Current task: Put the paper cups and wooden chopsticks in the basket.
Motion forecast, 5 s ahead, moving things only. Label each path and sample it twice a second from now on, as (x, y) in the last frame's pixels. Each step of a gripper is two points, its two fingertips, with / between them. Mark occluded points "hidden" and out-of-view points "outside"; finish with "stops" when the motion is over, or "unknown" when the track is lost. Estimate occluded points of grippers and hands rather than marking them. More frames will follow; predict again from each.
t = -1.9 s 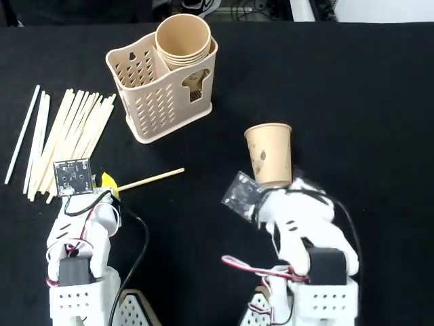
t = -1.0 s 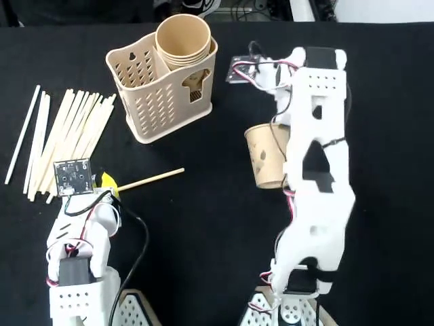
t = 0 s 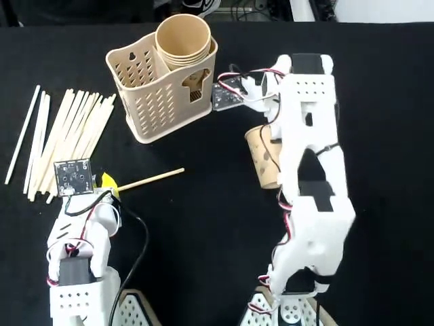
brown paper cup: (272, 154) (273, 151) (274, 159) (278, 165) (274, 114) (254, 51) (217, 29) (198, 25) (191, 32) (184, 39) (182, 41)
left gripper: (94, 175)/(104, 173) (94, 175)/(104, 173) (94, 175)/(104, 172) (94, 175)/(104, 172) (94, 175)/(104, 172) (94, 175)/(104, 172) (94, 175)/(104, 172) (94, 175)/(104, 172) (94, 175)/(104, 172) (94, 175)/(104, 172) (73, 176)/(102, 170)
right gripper: (277, 141)/(297, 139) (279, 133)/(294, 130) (278, 139)/(288, 137) (284, 145)/(292, 144) (280, 111)/(288, 113) (257, 64)/(264, 69) (219, 37)/(224, 44) (203, 25)/(210, 30) (203, 23)/(214, 24) (202, 21)/(218, 18) (300, 91)/(317, 85)

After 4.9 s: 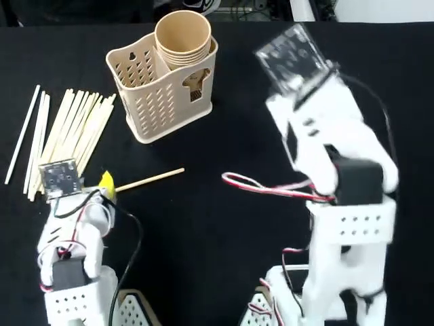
wooden chopstick: (79, 144) (79, 144) (79, 144) (79, 144) (78, 142) (73, 139) (61, 124) (43, 90) (35, 54) (61, 29) (117, 14)
wooden chopstick: (83, 143) (83, 143) (83, 143) (83, 143) (81, 142) (75, 139) (63, 124) (44, 90) (37, 54) (62, 29) (117, 14)
wooden chopstick: (74, 143) (74, 143) (74, 143) (74, 143) (73, 142) (70, 139) (60, 127) (60, 113) (77, 114) (102, 99) (102, 99)
wooden chopstick: (70, 143) (70, 143) (70, 143) (70, 143) (70, 143) (68, 140) (58, 126) (43, 95) (58, 88) (89, 103) (89, 103)
wooden chopstick: (79, 149) (79, 149) (79, 149) (79, 149) (78, 147) (73, 143) (62, 130) (46, 100) (54, 105) (104, 125) (104, 125)
left gripper: (79, 177)/(106, 171) (53, 173)/(84, 165) (51, 145)/(82, 144) (58, 131)/(89, 128) (63, 133)/(91, 128) (68, 131)/(85, 127) (60, 114)/(71, 111) (41, 78)/(50, 75) (33, 44)/(42, 41) (52, 19)/(61, 16) (108, 7)/(118, 4)
right gripper: (298, 71)/(315, 65) (309, 170)/(325, 166) (291, 186)/(306, 183) (288, 189)/(302, 186) stops

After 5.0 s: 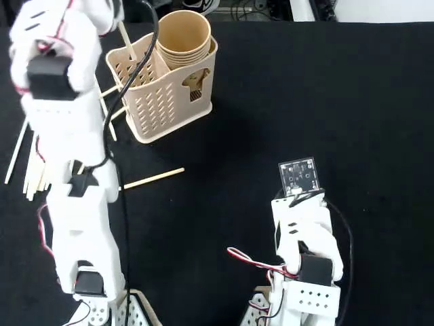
wooden chopstick: (117, 14) (123, 20) (87, 26) (45, 46) (59, 56) (78, 35) (97, 29) (115, 38) (121, 53) (126, 67) (130, 76)
wooden chopstick: (117, 14) (124, 20) (88, 26) (47, 45) (61, 55) (80, 32) (99, 26) (116, 37) (119, 50) (122, 64) (124, 72)
left gripper: (108, 7)/(118, 4) (116, 14)/(125, 11) (90, 3)/(101, 2) (21, 15)/(34, 8) (46, 40)/(59, 33) (75, 30)/(89, 24) (90, 20)/(103, 14) (92, 25)/(104, 20) (69, 66)/(87, 61) (46, 108)/(70, 103) (36, 131)/(59, 126)

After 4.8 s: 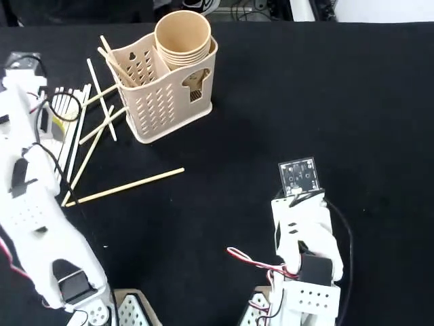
wooden chopstick: (104, 125) (104, 125) (104, 125) (104, 125) (104, 125) (104, 125) (104, 125) (104, 125) (116, 126) (125, 128) (125, 128)
wooden chopstick: (57, 141) (55, 140) (54, 141) (60, 154) (67, 166) (76, 167) (87, 161) (98, 154) stops
wooden chopstick: (52, 140) (51, 138) (47, 134) (34, 123) (22, 113) (19, 102) (22, 90) (24, 78) (66, 56) (100, 37) (106, 34)
wooden chopstick: (49, 145) (48, 142) (46, 139) (41, 136) (35, 132) (37, 143) (43, 163) (50, 183) (51, 187) stops
left gripper: (33, 132)/(60, 128) (41, 129)/(59, 125) (44, 124)/(54, 120) (27, 113)/(37, 110) (10, 103)/(19, 99) (6, 93)/(15, 89) (11, 84)/(21, 80) (16, 75)/(26, 71) (53, 45)/(63, 41) (83, 22)/(93, 17) (89, 20)/(99, 16)

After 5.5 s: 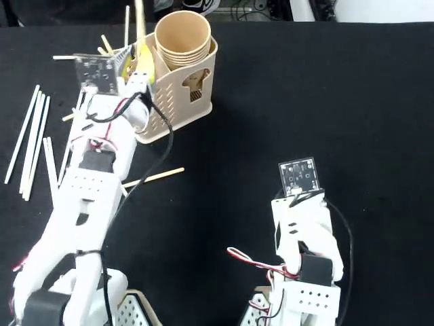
wooden chopstick: (142, 44) (163, 81) stops
wooden chopstick: (31, 143) (31, 143) (31, 143) (32, 142) (33, 141) (31, 141) (17, 128) (11, 99) (31, 71) (81, 51) (139, 56)
wooden chopstick: (34, 146) (34, 146) (34, 146) (35, 145) (36, 143) (33, 142) (19, 131) (31, 125) (45, 128) stops
wooden chopstick: (52, 190) (52, 190) (52, 190) (52, 188) (52, 187) (47, 181) (40, 175) (43, 175) (47, 177) stops
left gripper: (131, 45)/(144, 44) (96, 60)/(123, 55) (17, 126)/(45, 122) (22, 131)/(46, 127) (27, 137)/(48, 132) (26, 139)/(41, 135) (13, 125)/(22, 122) (10, 98)/(20, 94) (31, 71)/(42, 67) (78, 55)/(90, 51) (123, 60)/(140, 56)

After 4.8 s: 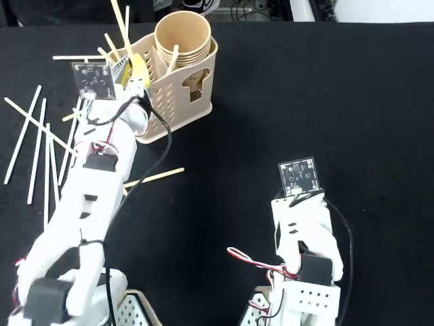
wooden chopstick: (130, 49) (153, 67) (157, 83) stops
wooden chopstick: (47, 177) (47, 177) (47, 177) (47, 177) (47, 177) hidden hidden (27, 34) (44, 102) (87, 185) (93, 203)
left gripper: (127, 56)/(137, 54) (117, 67)/(144, 60) (26, 113)/(54, 107) (15, 158)/(40, 152) (20, 160)/(39, 154) (9, 156)/(17, 151) (1, 131)/(4, 126) (5, 23)/(22, 16) (107, 15)/(115, 14) (56, 18)/(70, 14) (0, 139)/(20, 132)
right gripper: (285, 189)/(300, 186) (283, 189)/(298, 186) (251, 209)/(265, 199) (199, 222)/(210, 205) (159, 217)/(169, 198) (151, 213)/(160, 194) (149, 207)/(159, 189) (178, 198)/(190, 182) (217, 178)/(235, 170) (217, 174)/(236, 167) (214, 185)/(232, 177)

